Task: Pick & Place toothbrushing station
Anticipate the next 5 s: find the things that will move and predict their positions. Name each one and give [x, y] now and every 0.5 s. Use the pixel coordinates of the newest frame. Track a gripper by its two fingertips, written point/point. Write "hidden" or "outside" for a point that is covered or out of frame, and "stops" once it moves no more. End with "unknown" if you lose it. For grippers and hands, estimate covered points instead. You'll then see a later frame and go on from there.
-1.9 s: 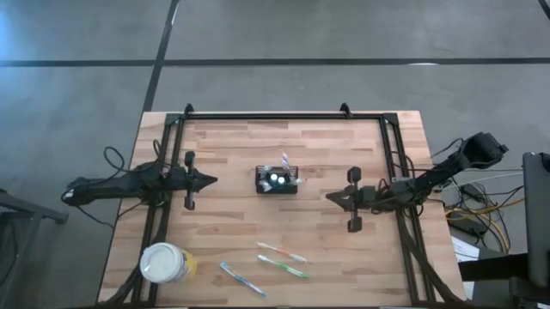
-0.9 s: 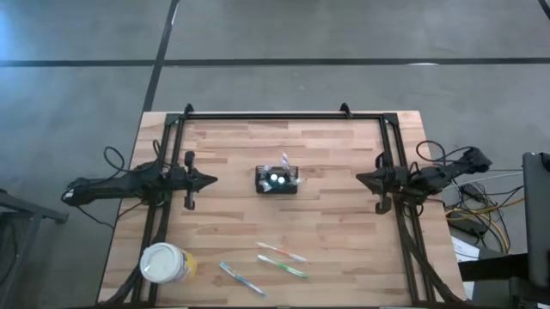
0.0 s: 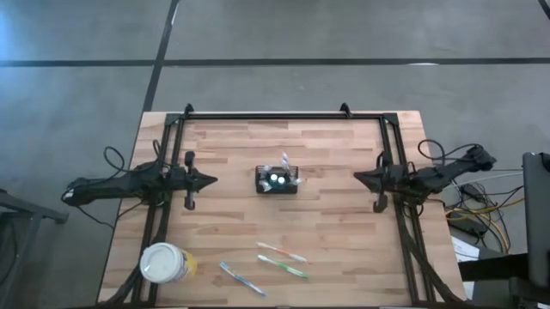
orange toothbrush: [282, 251] [282, 251] [282, 251] [282, 251] [282, 251] [282, 253] [280, 252] [274, 240] [290, 221] [298, 204] [283, 199]
robot's left gripper: [216, 179]/[216, 180] [216, 178]/[216, 178] [216, 178]/[216, 179] [216, 178]/[216, 179] [216, 178]/[216, 179] [216, 178]/[216, 179] [216, 178]/[216, 179] [216, 178]/[216, 179] [216, 174]/[216, 175] [212, 167]/[212, 168] [223, 163]/[224, 167]
robot's right gripper: [353, 175]/[353, 175] [326, 188]/[326, 188] [296, 228]/[296, 227] [286, 255]/[286, 252] [287, 262]/[288, 251] [288, 260]/[289, 252] [287, 253]/[287, 252] [277, 241]/[277, 240] [293, 217]/[293, 217] [299, 200]/[299, 199] [278, 196]/[278, 195]

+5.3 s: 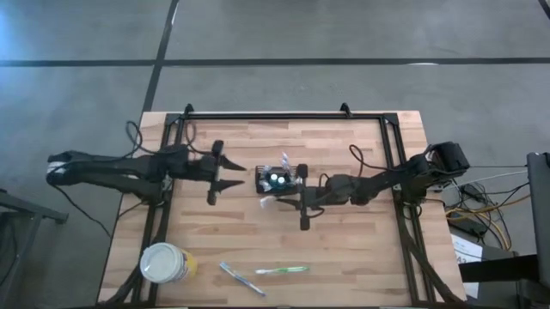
orange toothbrush: [274, 199] [275, 194] [273, 185] [272, 185] [256, 183] [224, 180] [208, 180] [212, 181] [222, 186] [251, 188] [261, 176]
robot's left gripper: [242, 166]/[241, 177] [260, 173]/[257, 189] [271, 172]/[268, 188] [273, 177]/[272, 183] [259, 178]/[259, 179] [222, 177]/[222, 178] [212, 176]/[211, 178] [215, 178]/[215, 180] [226, 184]/[226, 186] [255, 189]/[255, 190] [264, 169]/[264, 170]
robot's right gripper: [274, 198]/[274, 197] [274, 190]/[274, 189] [274, 185]/[274, 184] [273, 185]/[274, 184] [275, 187]/[275, 182] [303, 179]/[303, 177] [335, 180]/[335, 180] [346, 177]/[346, 177] stops

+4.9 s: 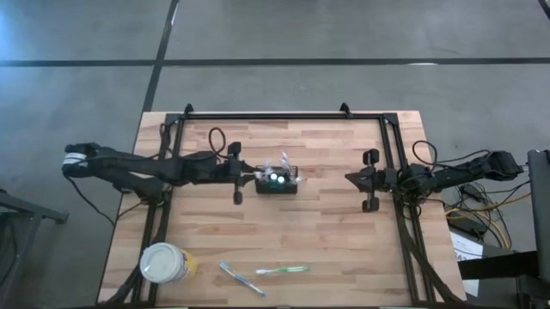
robot's left gripper: [264, 169]/[264, 171] [265, 173]/[266, 175] [265, 174]/[265, 175] [268, 177]/[268, 178] [268, 179]/[268, 183] [266, 173]/[267, 187] [253, 166]/[254, 182] [223, 168]/[223, 176] [214, 179]/[214, 179] stops
robot's right gripper: [345, 176]/[345, 176] [346, 176]/[346, 176] [346, 176]/[346, 175] [346, 175]/[346, 175] [346, 175]/[346, 175] [346, 175]/[346, 175] [346, 175]/[346, 175] [346, 175]/[346, 175] [345, 176]/[345, 176] [345, 176]/[345, 176] [317, 190]/[317, 190]

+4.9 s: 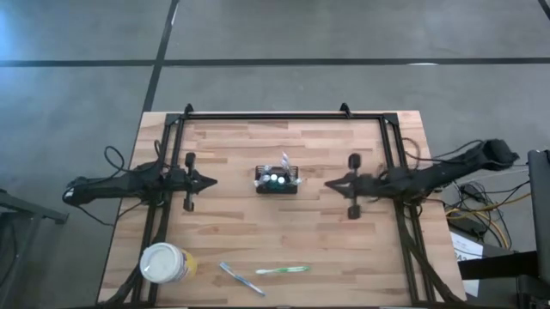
green toothbrush: [282, 270] [282, 270] [282, 270] [282, 270] [282, 270] [282, 269] [282, 264] [274, 255] [270, 244] [262, 233] [256, 195]
robot's left gripper: [216, 181]/[216, 182] [215, 181]/[215, 182] [215, 178]/[215, 178] [215, 177]/[215, 177] [215, 177]/[215, 177] [215, 177]/[215, 177] [215, 177]/[215, 178] [214, 183]/[213, 184] [213, 198]/[212, 199] [236, 204]/[230, 214] [257, 190]/[254, 204]
robot's right gripper: [326, 184]/[326, 183] [300, 228]/[300, 227] [287, 267]/[286, 260] [284, 279]/[282, 266] [292, 277]/[291, 264] [298, 271]/[298, 261] [297, 264]/[297, 263] [290, 249]/[290, 249] [279, 241]/[279, 241] [268, 232]/[268, 232] [265, 199]/[265, 198]

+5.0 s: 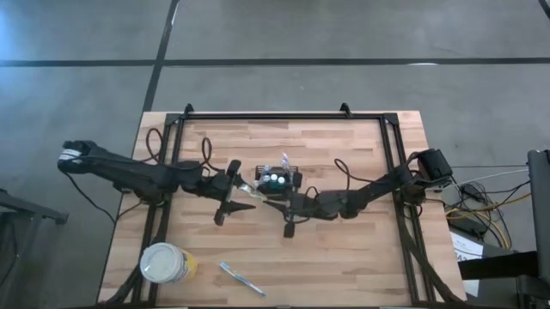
green toothbrush: [256, 195] [259, 192] [261, 190] [261, 195] [261, 206] [261, 217] [264, 219] [263, 219] [270, 213] [283, 204] [297, 194]
robot's left gripper: [257, 190]/[254, 204] [262, 183]/[260, 197] [267, 183]/[267, 186] [254, 210]/[253, 211] [250, 228]/[249, 229] [264, 224]/[263, 225] [269, 223]/[268, 224] [267, 223]/[266, 224] [268, 220]/[265, 225] [256, 198]/[252, 211] [226, 186]/[226, 187]
robot's right gripper: [265, 199]/[265, 198] [265, 197]/[265, 196] [269, 188]/[269, 188] [266, 210]/[266, 203] [265, 221]/[262, 207] [260, 229]/[255, 213] [256, 230]/[251, 215] [255, 227]/[254, 223] [254, 222]/[254, 221] [262, 215]/[262, 214] [289, 196]/[289, 196]

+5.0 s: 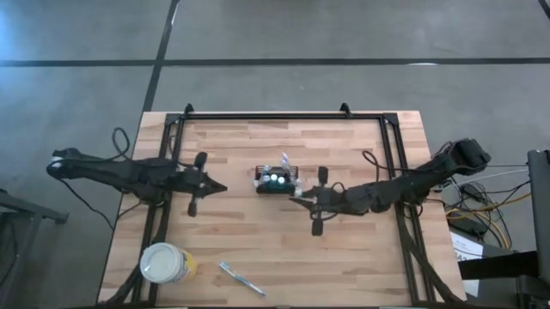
green toothbrush: [297, 194] [294, 187] [292, 181] [290, 175] [286, 175] [285, 177] [284, 178] [286, 178] stops
robot's right gripper: [289, 196]/[289, 196] [292, 179]/[292, 178] [285, 167]/[285, 167] [285, 172]/[285, 171] [282, 171]/[282, 171] [280, 175]/[280, 175] [278, 179]/[281, 173] [279, 178]/[286, 167] [283, 175]/[286, 169] [284, 174]/[284, 174] [290, 176]/[292, 172]

